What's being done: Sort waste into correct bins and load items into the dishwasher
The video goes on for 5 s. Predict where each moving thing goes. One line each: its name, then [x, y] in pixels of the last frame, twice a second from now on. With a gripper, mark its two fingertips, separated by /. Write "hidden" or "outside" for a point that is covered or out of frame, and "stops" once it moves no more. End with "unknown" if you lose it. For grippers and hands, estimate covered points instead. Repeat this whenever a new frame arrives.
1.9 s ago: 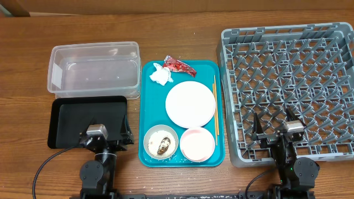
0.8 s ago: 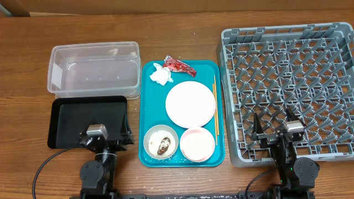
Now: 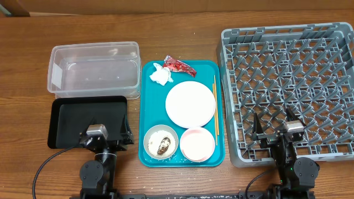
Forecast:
robot's left gripper: [96, 118]/[124, 116] [96, 118]/[125, 116] [96, 118]/[124, 115] [106, 111]/[135, 116] [110, 107]/[141, 121] [128, 90]/[153, 97] [122, 93]/[149, 97] [106, 101]/[136, 102] [112, 105]/[142, 107] [163, 123]/[188, 134] [179, 134]/[195, 141]
robot's right gripper: [256, 113]/[287, 108] [256, 113]/[287, 108] [245, 120]/[272, 110] [254, 118]/[282, 112] [248, 103]/[270, 101] [218, 134]/[245, 131] [198, 137]/[222, 131] [198, 142]/[213, 139] [198, 128]/[221, 123] [235, 109]/[265, 115] [237, 108]/[267, 117]

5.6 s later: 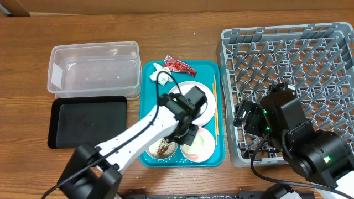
white cup: [194, 144] [184, 121] [180, 108] [176, 95] [181, 96] [197, 98] [236, 103] [250, 109] [249, 113] stops
robot's left gripper: [183, 140]/[183, 140] [163, 97]/[163, 97] [164, 92]/[164, 92] [165, 92]/[165, 92] [169, 95]/[169, 95] [160, 91]/[168, 93] [134, 81]/[153, 82] [100, 85]/[133, 89] [101, 88]/[134, 90] [102, 85]/[135, 88] [102, 85]/[135, 87]
robot's right gripper: [237, 108]/[268, 117] [216, 100]/[245, 100] [177, 107]/[191, 85] [176, 111]/[183, 90] [178, 109]/[184, 91] [204, 106]/[220, 95] [240, 110]/[261, 113] [248, 107]/[268, 113] [241, 105]/[264, 112] [206, 126]/[226, 120] [202, 136]/[218, 128]

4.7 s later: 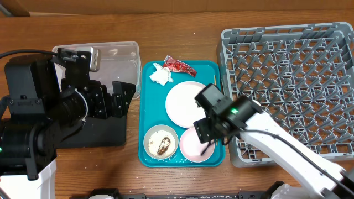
pink bowl: [197, 144] [197, 144] [197, 143] [205, 130] [248, 84] [322, 56] [335, 60] [331, 61] [327, 61] [324, 63] [319, 66]
robot's right gripper: [200, 134]/[219, 127] [204, 139]/[218, 133] [209, 140]/[212, 139] [217, 128]/[217, 128] [274, 89]/[274, 89] [338, 78]/[338, 78] [343, 76]/[343, 76] [345, 78]/[345, 79] [327, 72]/[327, 73] [339, 70]/[340, 70] [325, 71]/[327, 71]

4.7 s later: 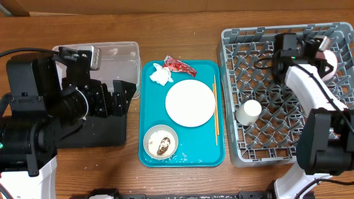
pink bowl: [324, 65] [314, 67] [302, 72] [296, 75] [296, 75] [296, 75] [296, 75] [296, 75] hidden hidden hidden
pale pink plate: [190, 103] [190, 103] [190, 103] [190, 103] [190, 103] [190, 103] [205, 81] [223, 52] [291, 44] [296, 49] [294, 54]
grey bowl with rice and food scraps: [161, 142] [161, 142] [161, 142] [161, 142] [161, 142] [161, 142] [159, 145] [157, 148] stops
robot's right gripper: [333, 71]/[333, 71] [312, 68]/[321, 69] [275, 64]/[294, 64] [202, 89]/[218, 90] [194, 113]/[208, 122] [198, 123]/[205, 128] [200, 121]/[201, 121] [231, 74]/[231, 74] [327, 64]/[327, 65] [312, 68]/[312, 68] [313, 70]/[314, 71]

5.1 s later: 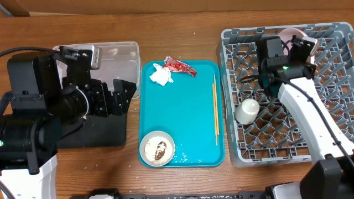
pale pink plate: [294, 55] [291, 57] [288, 58] [275, 72] [275, 72] hidden hidden [275, 77] stops
robot's right gripper: [313, 71]/[313, 71] [304, 68]/[304, 68] [312, 73]/[313, 73] [298, 73]/[298, 73] [299, 72]/[301, 72] [246, 75]/[247, 75] [245, 88]/[245, 88] [272, 78]/[273, 78] [253, 83]/[257, 83] [208, 105]/[216, 104] [208, 105]/[217, 104]

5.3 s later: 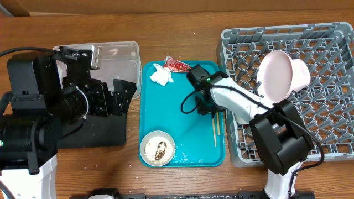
wooden chopstick: [213, 116] [222, 93] [230, 70] [234, 68] [235, 74] stops
robot's right gripper: [209, 109]/[217, 108] [209, 113]/[210, 113] [219, 70]/[219, 70] [238, 54]/[238, 54] [221, 80]/[230, 78] [206, 103]/[216, 99] [210, 106]/[219, 103] [209, 109]/[212, 108] [214, 108]/[219, 107] [208, 110]/[213, 109] [212, 108]/[218, 106]

